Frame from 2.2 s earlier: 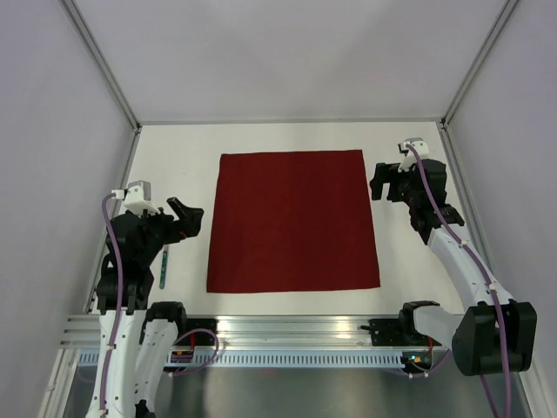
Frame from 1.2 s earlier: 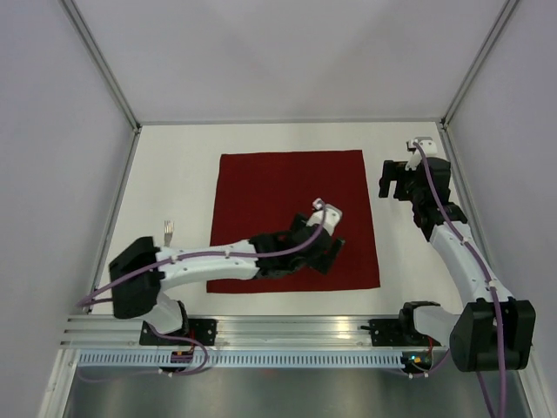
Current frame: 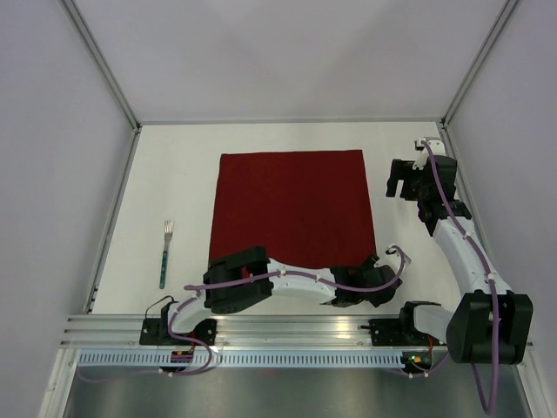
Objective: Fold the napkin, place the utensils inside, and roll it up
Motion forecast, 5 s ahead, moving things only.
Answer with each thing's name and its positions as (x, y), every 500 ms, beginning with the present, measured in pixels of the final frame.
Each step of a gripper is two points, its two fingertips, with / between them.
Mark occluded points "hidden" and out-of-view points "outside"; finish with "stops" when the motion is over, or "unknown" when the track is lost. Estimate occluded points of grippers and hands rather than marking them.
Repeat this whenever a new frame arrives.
dark red cloth napkin: (293, 222) (297, 225) (301, 230) (300, 230) (291, 223) (287, 220) (282, 216) (279, 213) (276, 210) (275, 208) (273, 205)
robot's left gripper: (371, 277)/(384, 291) (378, 283)/(378, 283) (385, 289)/(385, 289) (360, 254)/(360, 254) (321, 213)/(321, 213) (301, 205)/(301, 205) (286, 191)/(286, 191) (269, 185)/(269, 185) (264, 172)/(264, 172) (259, 165)/(259, 165) (251, 159)/(251, 159)

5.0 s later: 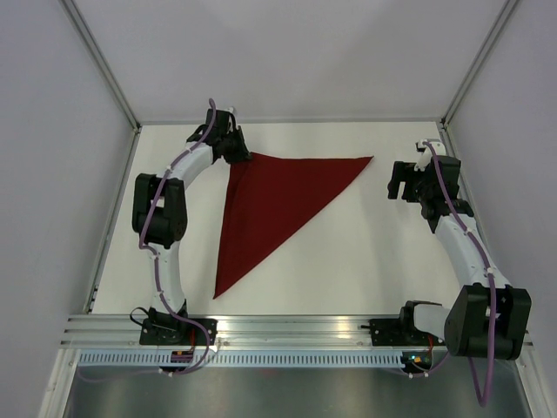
robot's left gripper: (251, 159)/(251, 159) (248, 158)/(248, 158) (245, 157)/(245, 157) (243, 159)/(243, 159) (242, 157)/(242, 157) (241, 159)/(241, 159) (224, 163)/(240, 157) (188, 195)/(205, 185) (162, 235)/(179, 221) (155, 250)/(169, 237) (162, 252)/(172, 244)

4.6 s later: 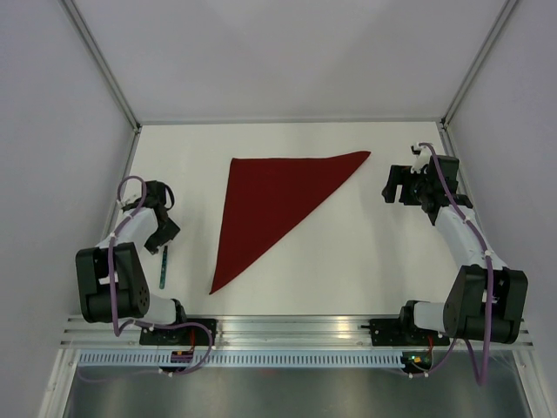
fork with green handle: (165, 254) (168, 253) (171, 250) (177, 238) (178, 236) (178, 236) (178, 231) (210, 213) (263, 195) (284, 210) (292, 213)
robot's left gripper: (157, 251)/(169, 240) (163, 251)/(172, 243) (167, 245)/(173, 240) (172, 233)/(176, 230) (170, 223)/(179, 217) (174, 241)/(183, 235) (180, 236)/(180, 236) (185, 190)/(185, 190) (268, 197)/(268, 197) (288, 211)/(288, 211) (295, 214)/(295, 214)

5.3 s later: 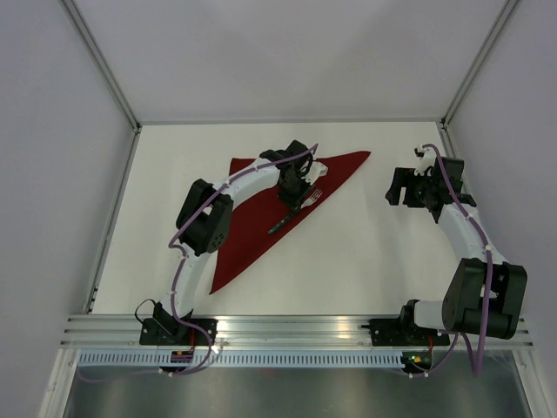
robot's left gripper: (297, 213)/(297, 213) (299, 215)/(299, 215) (299, 215)/(299, 215) (299, 215)/(299, 215) (300, 214)/(300, 214) (300, 213)/(301, 214) (299, 213)/(304, 217) (298, 212)/(305, 217) (298, 205)/(308, 212) (299, 196)/(310, 204) (271, 166)/(289, 173)
robot's right gripper: (387, 195)/(411, 195) (387, 195)/(411, 195) (387, 195)/(411, 195) (387, 195)/(411, 195) (387, 195)/(411, 195) (387, 195)/(411, 195) (387, 195)/(411, 195) (387, 195)/(411, 195) (387, 195)/(411, 195) (386, 194)/(410, 194) (340, 195)/(361, 185)

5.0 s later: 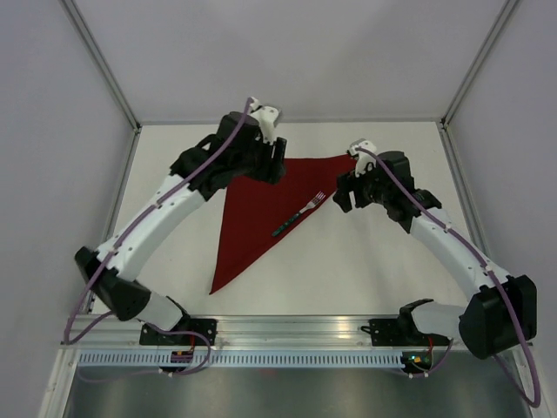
dark red cloth napkin: (272, 205) (272, 205) (272, 205) (272, 205) (272, 205) (272, 205) (272, 204) (275, 199) (279, 193) (282, 190) (284, 189)
robot's left gripper: (266, 164)/(285, 171) (196, 169)/(218, 170) (184, 182)/(207, 182) (179, 186)/(202, 185) (178, 187)/(202, 187) (182, 188)/(206, 188) (179, 185)/(204, 184) (170, 179)/(195, 177) (186, 175)/(210, 173) (217, 178)/(241, 178) (242, 187)/(263, 188)
robot's right gripper: (334, 197)/(354, 186) (263, 256)/(272, 235) (232, 292)/(234, 271) (220, 297)/(221, 277) (214, 292)/(216, 276) (217, 286)/(217, 285) (217, 280)/(217, 280) (226, 243)/(226, 243) (272, 200)/(272, 200) (305, 196)/(305, 196) (314, 195)/(314, 195)

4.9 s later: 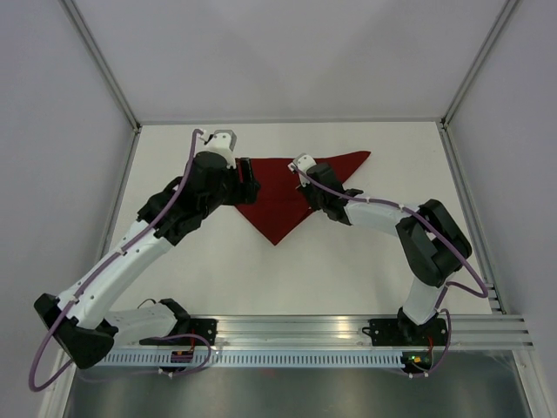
robot's left gripper: (236, 184)/(259, 185) (252, 193)/(272, 194) (257, 200)/(277, 202) (259, 201)/(278, 203) (260, 205)/(279, 206) (262, 205)/(281, 206) (262, 205)/(281, 207) (262, 206)/(282, 207) (262, 208)/(281, 209) (261, 210)/(280, 211) (250, 204)/(269, 202)
robot's right gripper: (313, 194)/(313, 194) (317, 195)/(317, 195) (319, 195)/(319, 195) (319, 197)/(319, 197) (317, 192)/(324, 187) (334, 160)/(349, 155) (357, 164)/(373, 166) (356, 157)/(368, 162) (359, 161)/(359, 162) (354, 149)/(354, 149) (305, 179)/(305, 179)

